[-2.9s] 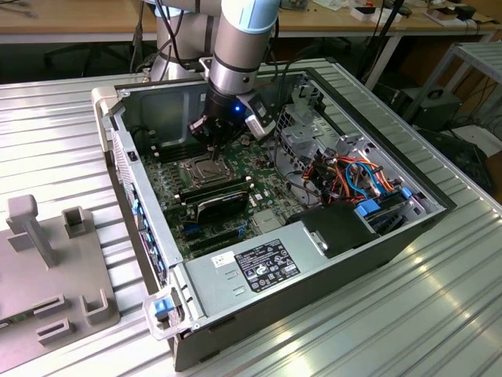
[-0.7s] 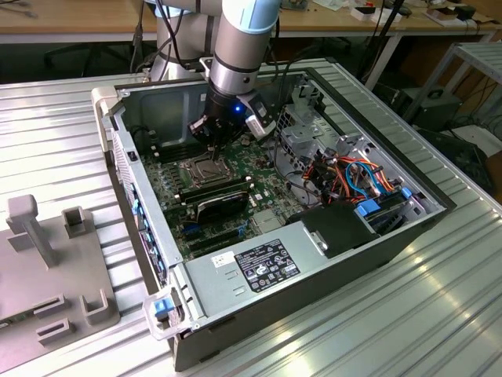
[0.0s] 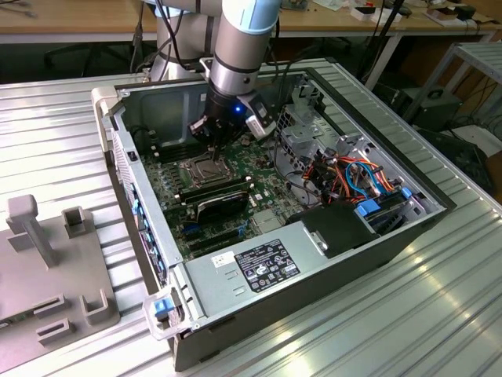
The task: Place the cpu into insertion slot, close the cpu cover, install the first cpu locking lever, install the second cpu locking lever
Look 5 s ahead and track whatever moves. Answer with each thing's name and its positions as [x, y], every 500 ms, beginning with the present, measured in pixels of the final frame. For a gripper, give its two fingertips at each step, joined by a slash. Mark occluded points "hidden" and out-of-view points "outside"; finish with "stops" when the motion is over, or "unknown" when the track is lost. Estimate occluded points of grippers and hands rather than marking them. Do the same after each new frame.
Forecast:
thin metal CPU locking lever: [198, 159] [189, 152] [186, 149] [187, 149] [191, 151] stops
gripper: [215, 156]/[215, 156] [215, 157]/[215, 157] [215, 157]/[215, 157] [215, 155]/[215, 155] [216, 152]/[216, 152] [216, 149]/[216, 149] [215, 148]/[214, 148] [206, 149]/[206, 149] [204, 148]/[204, 148] [206, 149]/[205, 149] [205, 152]/[205, 152]

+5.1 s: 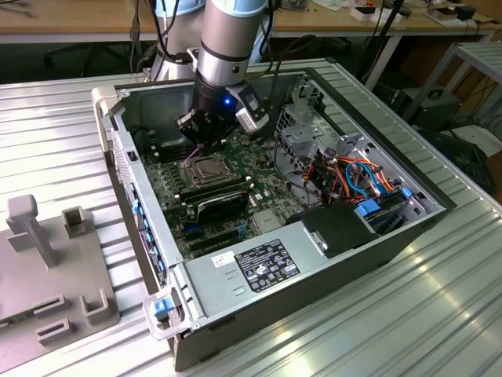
gripper: [205, 152]/[204, 152] [201, 151]/[200, 151] [198, 147]/[198, 147] [197, 144]/[197, 144] [197, 144]/[197, 144] [201, 145]/[200, 145] [203, 146]/[203, 146] [205, 148]/[204, 148] [208, 148]/[208, 148] stops

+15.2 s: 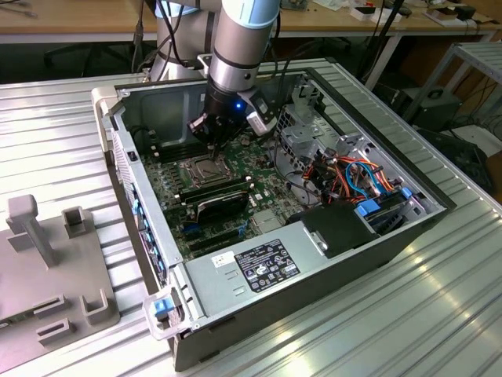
gripper: [214, 153]/[214, 153] [214, 153]/[214, 153] [215, 150]/[215, 150] [216, 151]/[216, 151] [218, 154]/[218, 154] [221, 158]/[221, 158] stops

